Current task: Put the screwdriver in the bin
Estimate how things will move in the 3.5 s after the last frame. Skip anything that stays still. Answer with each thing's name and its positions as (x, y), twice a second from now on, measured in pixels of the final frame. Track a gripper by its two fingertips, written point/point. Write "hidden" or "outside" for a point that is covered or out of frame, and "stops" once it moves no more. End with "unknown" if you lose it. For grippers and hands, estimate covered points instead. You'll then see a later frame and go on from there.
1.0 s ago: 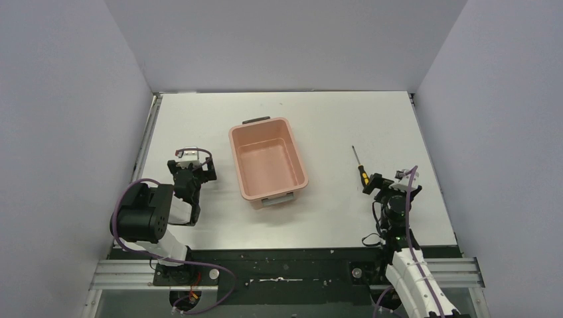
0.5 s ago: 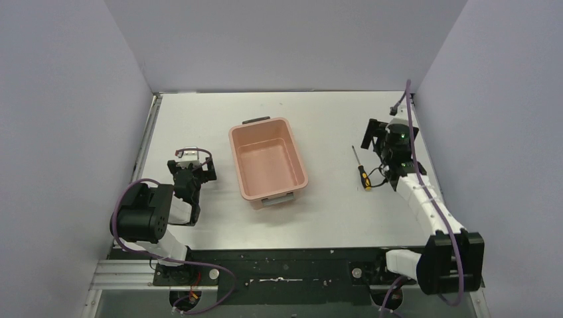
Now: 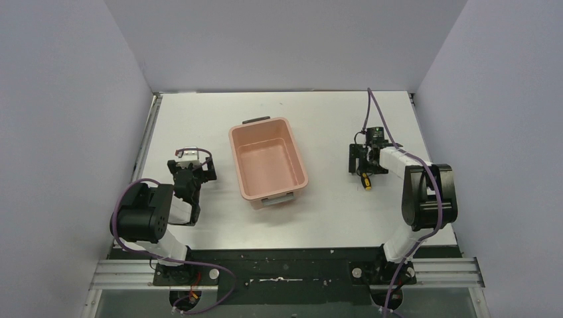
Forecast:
yellow and black screwdriver: (361, 169) (355, 147) (267, 142) (271, 168) (272, 174) stops
right gripper: (353, 163)/(370, 164) (351, 145)/(361, 145) (264, 142)/(273, 141) (267, 171)/(278, 169) (258, 168)/(285, 163) (264, 143)/(300, 139) (343, 147)/(388, 145) (351, 177)/(393, 177)

